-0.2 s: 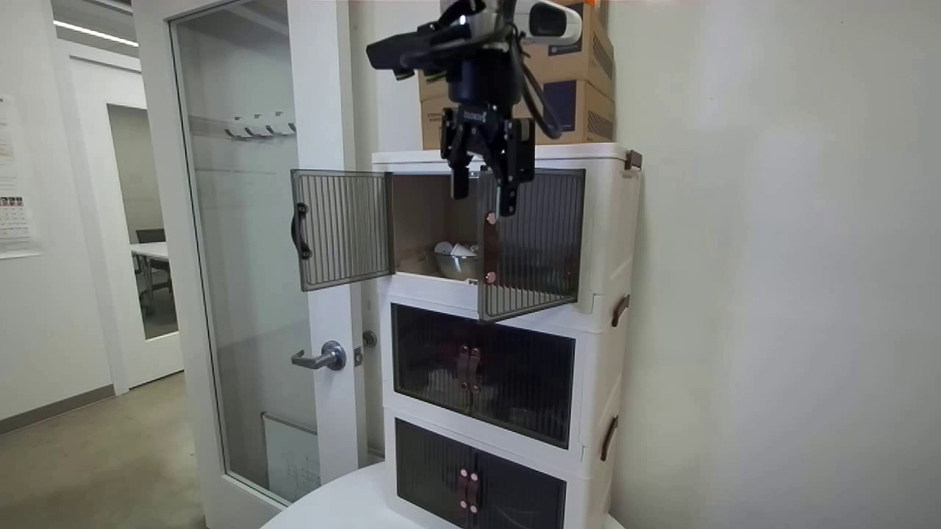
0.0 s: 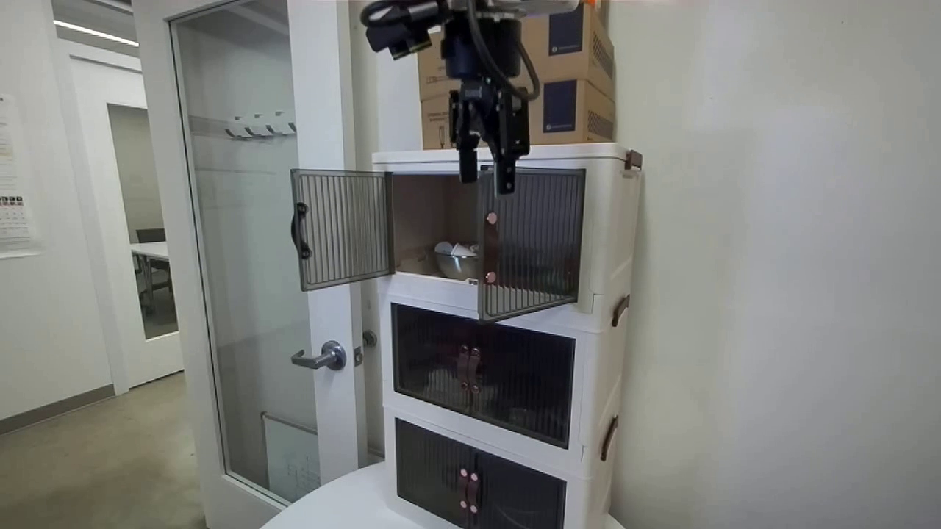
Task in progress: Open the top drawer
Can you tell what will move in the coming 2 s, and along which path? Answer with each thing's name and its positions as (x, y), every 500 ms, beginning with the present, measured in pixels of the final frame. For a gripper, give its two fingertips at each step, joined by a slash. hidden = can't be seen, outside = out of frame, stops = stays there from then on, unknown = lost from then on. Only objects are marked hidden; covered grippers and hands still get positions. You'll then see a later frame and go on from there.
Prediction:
gripper: (504, 199)/(472, 185) (512, 134)/(498, 147) (421, 105)/(406, 138) (317, 103)/(288, 128) (298, 228)/(244, 234)

